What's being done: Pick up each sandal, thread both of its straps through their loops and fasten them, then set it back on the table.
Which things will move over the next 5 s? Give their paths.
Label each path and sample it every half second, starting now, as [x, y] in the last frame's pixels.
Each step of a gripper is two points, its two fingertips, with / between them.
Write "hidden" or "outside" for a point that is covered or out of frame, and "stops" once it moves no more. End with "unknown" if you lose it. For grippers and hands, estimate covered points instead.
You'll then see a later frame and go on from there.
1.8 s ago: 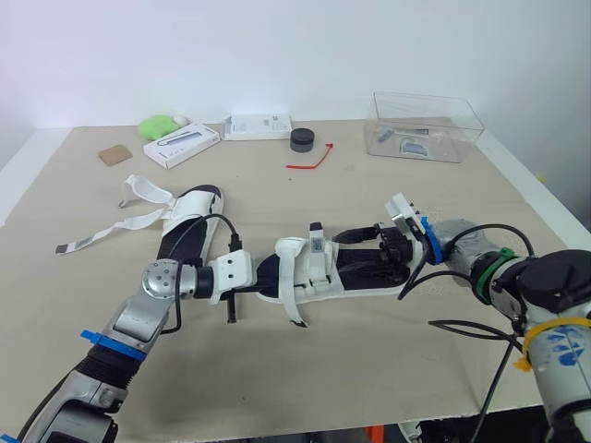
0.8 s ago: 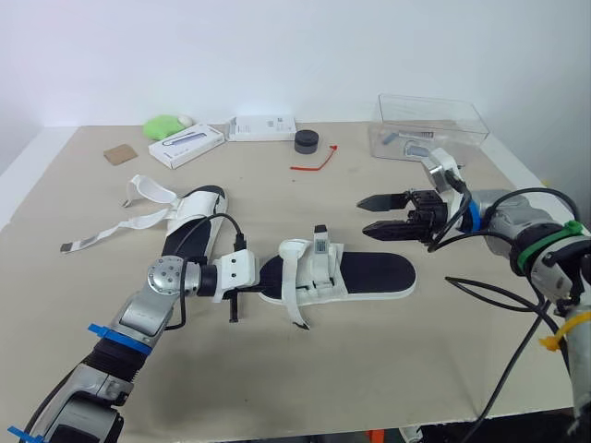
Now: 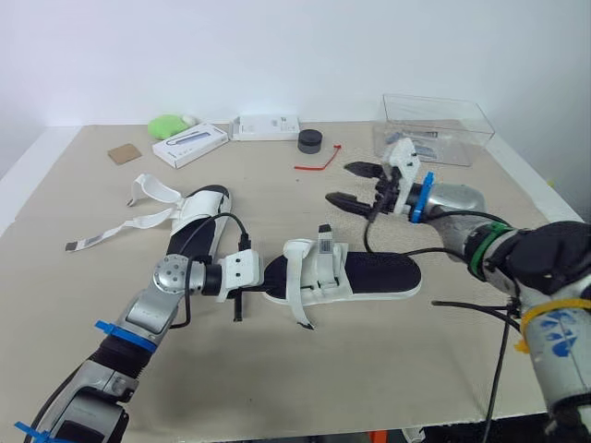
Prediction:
right gripper: [325, 197]/[344, 166] [378, 159]/[412, 146] [396, 143]/[408, 158] [357, 149]/[371, 149] [319, 182]/[350, 153] [315, 271]/[327, 234] [311, 320]/[316, 286] [301, 327]/[307, 314] [299, 337]/[306, 322] [295, 342]/[304, 319] [285, 326]/[289, 321]

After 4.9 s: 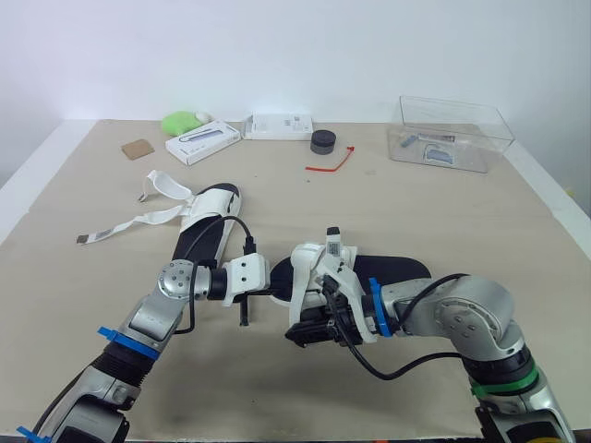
right gripper: [284, 335]/[289, 330] [286, 289]/[289, 285] [301, 273]/[304, 270] [305, 277]/[308, 274] [306, 280]/[309, 277] [306, 284]/[309, 281] [305, 272]/[308, 268] [303, 255]/[306, 252] [304, 273]/[307, 269] [299, 266]/[302, 263] [301, 280]/[305, 276]

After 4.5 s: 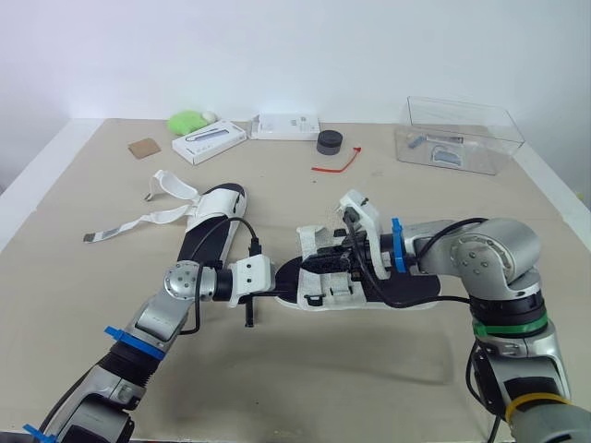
right gripper: [299, 266]/[302, 263] [301, 280]/[305, 276] [304, 293]/[307, 289] [307, 312]/[314, 298] [320, 340]/[333, 301] [318, 331]/[328, 304] [315, 323]/[322, 308] [312, 315]/[316, 311] [313, 314]/[319, 306] [311, 314]/[320, 300] [300, 312]/[306, 307]

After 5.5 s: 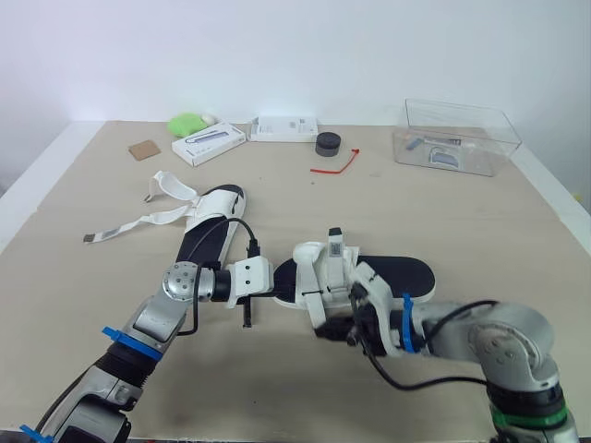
right gripper: [314, 332]/[318, 328] [316, 360]/[319, 355] [327, 362]/[344, 327] [319, 289]/[333, 333] [316, 310]/[327, 337] [312, 331]/[321, 340] [306, 285]/[312, 285] [306, 248]/[312, 238] [314, 248]/[327, 223] [286, 215]/[291, 203] [309, 239]/[312, 236]

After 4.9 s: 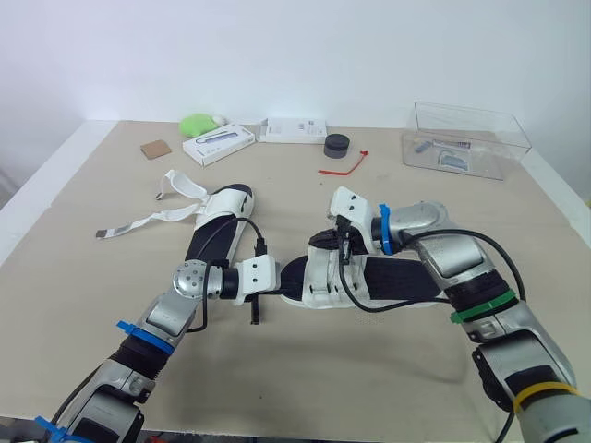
white and black strap sandal: [358, 279] [360, 279] [355, 280] [349, 277] [341, 274] [363, 216] [391, 217] [393, 222] [387, 221] [381, 221] [388, 221]
white and black strap sandal: [214, 227] [214, 227] [210, 225] [206, 224] [208, 224] [208, 224] [205, 223] [204, 222] [200, 223] [196, 222] [202, 221]
left gripper: [301, 291]/[300, 286] [301, 291]/[300, 286] [302, 281]/[296, 253] [271, 318]/[270, 263] [275, 322]/[272, 266] [274, 317]/[269, 263] [276, 311]/[272, 259] [280, 307]/[275, 256] [284, 286]/[271, 242] [257, 241]/[209, 220] [241, 228]/[192, 219]
right gripper: [308, 242]/[311, 238] [313, 229]/[316, 225] [380, 248]/[388, 216] [363, 266]/[357, 235] [348, 254]/[347, 245] [390, 222]/[395, 214] [403, 219]/[411, 212] [394, 220]/[428, 205] [371, 263]/[395, 231] [311, 265]/[313, 218] [296, 261]/[297, 217]

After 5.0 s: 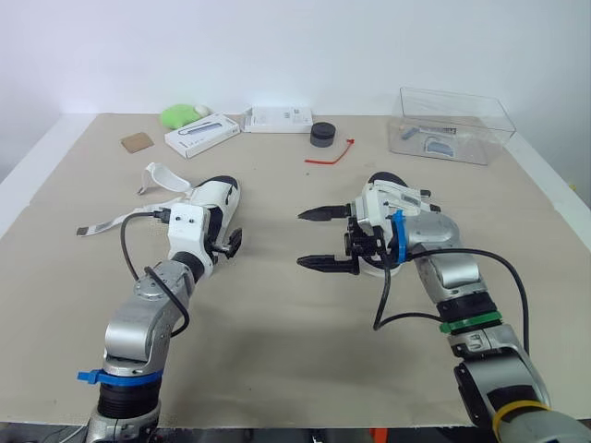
white and black strap sandal: [202, 221] [202, 221] [209, 225] [241, 256] [258, 274] [266, 281] [268, 286] stops
left gripper: [241, 228]/[192, 219] [250, 212]/[203, 203] [236, 216]/[223, 212] [258, 268]/[252, 261] [271, 294]/[267, 286] [281, 303]/[277, 295] [277, 326]/[267, 295] [263, 330]/[253, 288] [240, 302]/[242, 270] [243, 281]/[244, 253] [242, 254]/[230, 237]
right gripper: [296, 261]/[297, 217] [290, 249]/[295, 207] [295, 243]/[303, 203] [313, 251]/[322, 211] [321, 262]/[331, 222] [327, 268]/[337, 229] [331, 272]/[341, 233] [329, 279]/[336, 249] [317, 293]/[319, 287] [319, 296]/[321, 291] [319, 298]/[321, 293]

